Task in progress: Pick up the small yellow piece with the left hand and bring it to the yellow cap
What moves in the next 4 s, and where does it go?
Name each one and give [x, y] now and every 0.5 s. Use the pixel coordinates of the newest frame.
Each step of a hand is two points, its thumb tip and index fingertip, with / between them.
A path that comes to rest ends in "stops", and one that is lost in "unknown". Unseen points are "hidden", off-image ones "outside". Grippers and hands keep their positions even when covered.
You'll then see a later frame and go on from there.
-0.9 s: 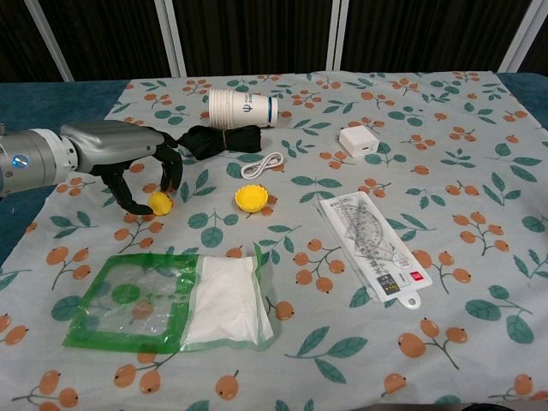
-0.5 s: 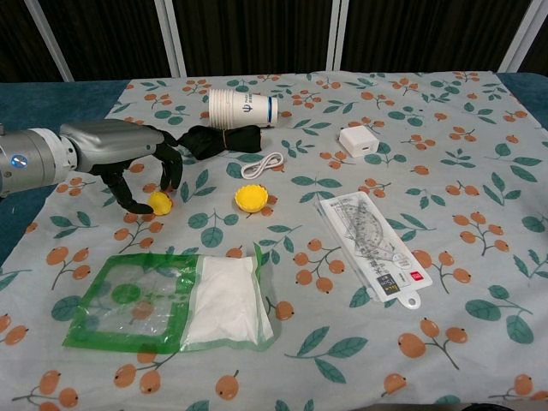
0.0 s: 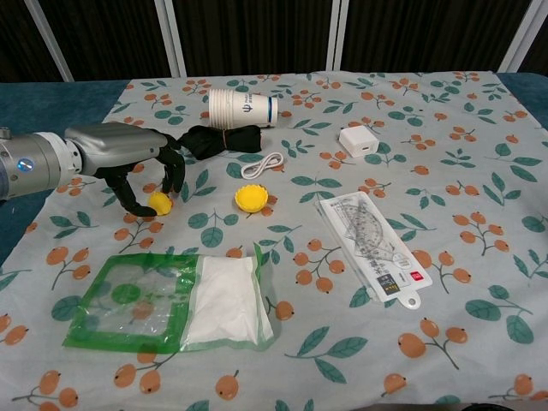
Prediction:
small yellow toy piece: [160, 203] [156, 208] [156, 205] [186, 158] [238, 171] [247, 182] [249, 193] stops
five-fingered robot hand: [154, 213]/[165, 191] [154, 218]/[160, 197] [156, 217]/[158, 196] [187, 168]/[188, 147] [239, 182]/[239, 162] [248, 194]/[254, 166] [248, 209]/[289, 147] [192, 123]/[228, 47] outside

